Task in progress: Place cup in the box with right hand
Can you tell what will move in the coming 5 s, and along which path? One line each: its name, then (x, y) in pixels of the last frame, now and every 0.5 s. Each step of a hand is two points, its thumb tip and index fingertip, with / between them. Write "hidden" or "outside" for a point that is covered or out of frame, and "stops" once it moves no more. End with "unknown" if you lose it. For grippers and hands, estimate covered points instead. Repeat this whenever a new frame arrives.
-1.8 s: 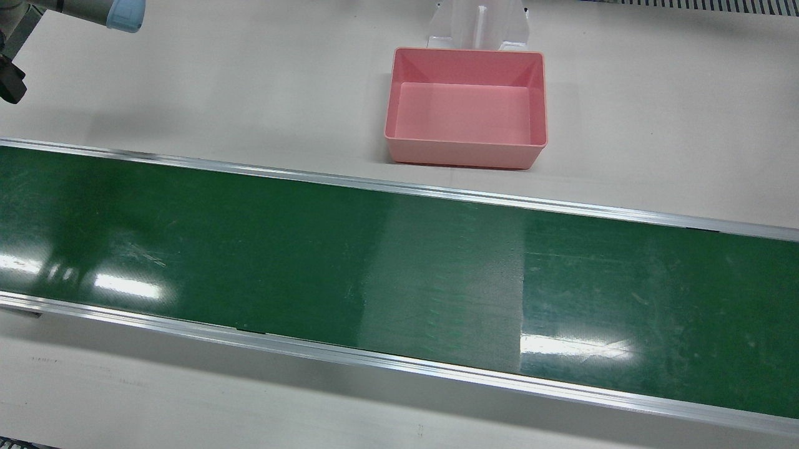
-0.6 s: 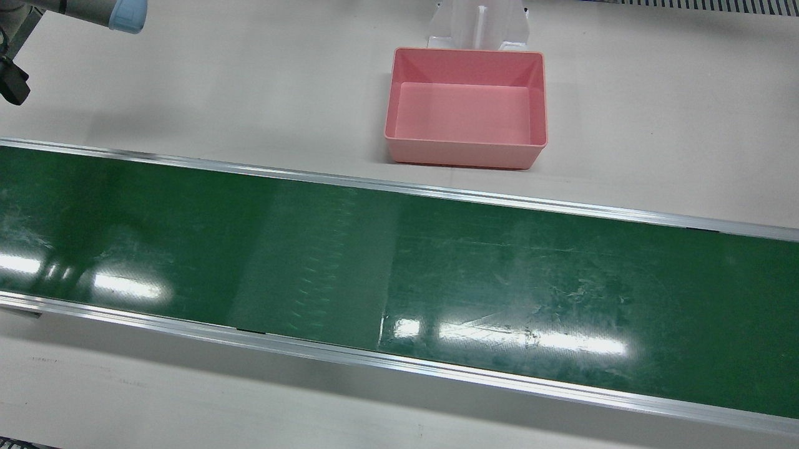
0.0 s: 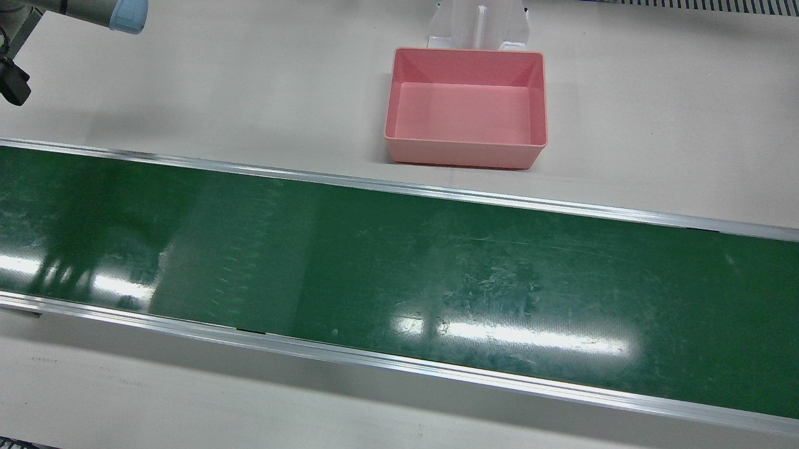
blue plastic cup: hidden hidden hidden (724, 305) (659, 296) (593, 286) (525, 276) (457, 265) (394, 257) (331, 249) (271, 241)
five-fingered robot hand: outside outside outside outside outside (95, 203)/(9, 275) (104, 197)/(23, 273) (113, 191)/(37, 272) (123, 188)/(52, 272) (134, 184)/(66, 273) (142, 183)/(77, 274)

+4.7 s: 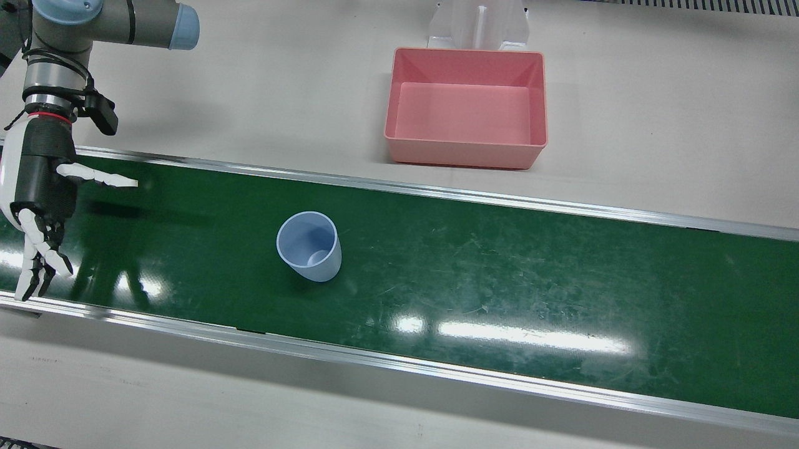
blue plastic cup: (310, 246) (251, 238) (193, 231) (144, 223) (120, 211) (97, 200) (125, 143) (231, 69) (336, 28) (400, 22) (450, 28)
five-fingered robot hand: (137, 183)/(71, 273) (144, 183)/(80, 274) (151, 183)/(89, 275) (154, 184)/(100, 270) (146, 188)/(114, 250) (138, 192)/(129, 229) (171, 139)/(164, 181) (263, 66)/(272, 112) (353, 23)/(379, 71) (411, 13)/(443, 67) (456, 4)/(494, 65)

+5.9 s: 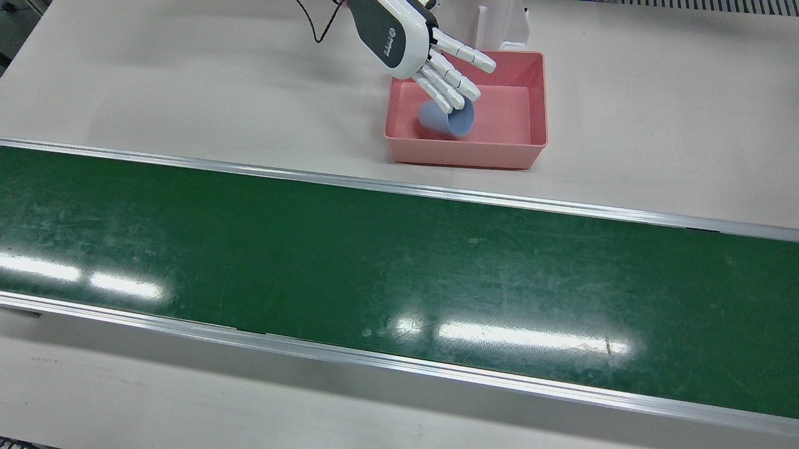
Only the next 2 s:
blue plastic cup: (447, 117) (468, 132) stops
five-fingered robot hand: (449, 0)/(494, 66) (449, 1)/(492, 68) (447, 11)/(461, 73) outside outside

